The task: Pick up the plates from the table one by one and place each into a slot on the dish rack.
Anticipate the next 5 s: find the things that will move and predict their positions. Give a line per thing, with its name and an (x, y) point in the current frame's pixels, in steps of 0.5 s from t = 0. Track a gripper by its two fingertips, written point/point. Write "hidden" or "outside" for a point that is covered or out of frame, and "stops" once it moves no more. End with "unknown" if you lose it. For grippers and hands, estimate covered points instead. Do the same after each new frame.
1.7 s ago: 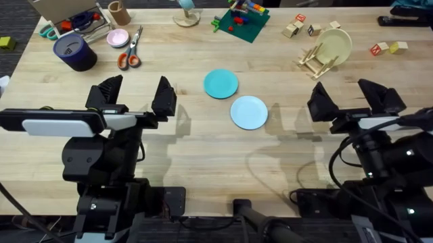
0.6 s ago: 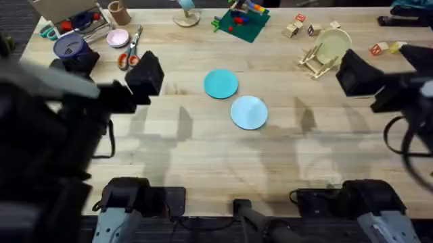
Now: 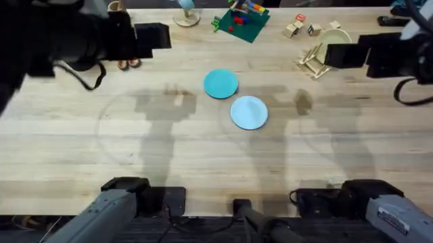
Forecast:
robot's left gripper: (116, 42)/(157, 39) (126, 46)/(161, 43) (180, 52)/(180, 52) (206, 58)/(206, 58) (211, 71)/(211, 71) (212, 79)/(212, 79) stops
robot's right gripper: (332, 54)/(374, 52) (328, 56)/(368, 54) (328, 56)/(368, 54) (328, 56)/(368, 54) (328, 56)/(368, 54) (328, 56)/(368, 54) (328, 56)/(368, 54) (316, 53)/(349, 63) (264, 52)/(292, 60) (234, 63)/(257, 73) (222, 76)/(243, 84)

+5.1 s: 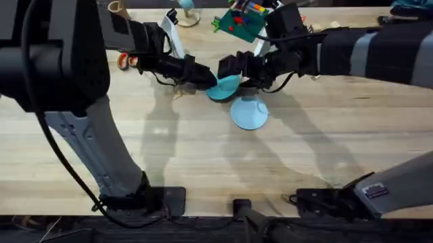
teal plate: (223, 85) (222, 84) (221, 84) (259, 63) (299, 45) (342, 31) (367, 23) (370, 23) (356, 30) (344, 33) (337, 39)
robot's left gripper: (215, 80)/(215, 80) (215, 81)/(215, 81) (215, 80)/(215, 80) (205, 63)/(205, 63) (205, 64)/(205, 64) (181, 49)/(216, 70) stops
robot's right gripper: (222, 76)/(241, 84) (231, 80)/(234, 81) (233, 79)/(233, 79) (265, 54)/(265, 55) (313, 33)/(313, 33) (354, 18)/(354, 18) (392, 9)/(392, 9) (384, 7)/(384, 7) (365, 18)/(365, 18) (349, 24)/(349, 24) (341, 30)/(341, 30)

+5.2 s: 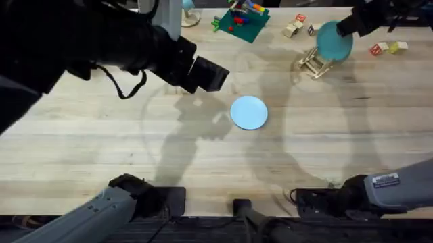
teal plate: (334, 41) (333, 44) (331, 47) stops
robot's left gripper: (180, 50)/(216, 71) (180, 50)/(216, 71) (180, 50)/(216, 71) (180, 50)/(216, 71) (189, 57)/(210, 70) (217, 70)/(217, 70) (233, 94)/(233, 94) (237, 106)/(237, 106) (243, 111)/(243, 111) stops
robot's right gripper: (341, 30)/(341, 30) (338, 31)/(344, 28) (342, 26)/(350, 21) (333, 49)/(369, 29) (322, 77)/(358, 64) (322, 82)/(358, 70) stops

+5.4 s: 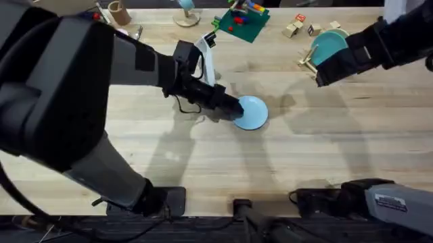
light blue plate: (250, 113) (250, 113) (251, 113) (251, 113) (250, 113) (250, 113) (250, 113) (248, 111) (261, 104) (308, 62) (379, 17)
robot's left gripper: (242, 110)/(242, 110) (243, 110)/(243, 110) (243, 110)/(243, 110) (243, 109)/(243, 109) (243, 109)/(243, 109) (243, 109)/(243, 109) (243, 109)/(243, 109) (242, 109)/(242, 109) (229, 101)/(229, 101) (206, 90)/(206, 90) (187, 72)/(187, 72)
robot's right gripper: (322, 82)/(358, 70) (322, 82)/(358, 70) (316, 90)/(351, 81) (289, 98)/(318, 96) (267, 105)/(289, 109) (252, 107)/(271, 115) (253, 109)/(263, 113) (257, 111)/(258, 111) (269, 106)/(269, 106) (319, 58)/(319, 57) (398, 7)/(398, 7)

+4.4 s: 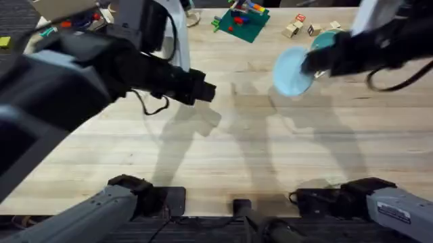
light blue plate: (294, 71) (365, 26) (378, 4) (375, 0) (364, 8) (350, 18) (337, 28) (332, 33) (330, 38) (328, 43) (326, 48)
robot's left gripper: (211, 93)/(211, 93) (189, 76)/(189, 76) (174, 53)/(209, 80) stops
robot's right gripper: (306, 69)/(306, 69) (386, 17)/(386, 17) outside outside outside (360, 16)/(360, 16) (344, 25)/(344, 24) (347, 22)/(347, 22) (339, 31)/(340, 31) (335, 36)/(336, 36) (334, 37)/(337, 34)

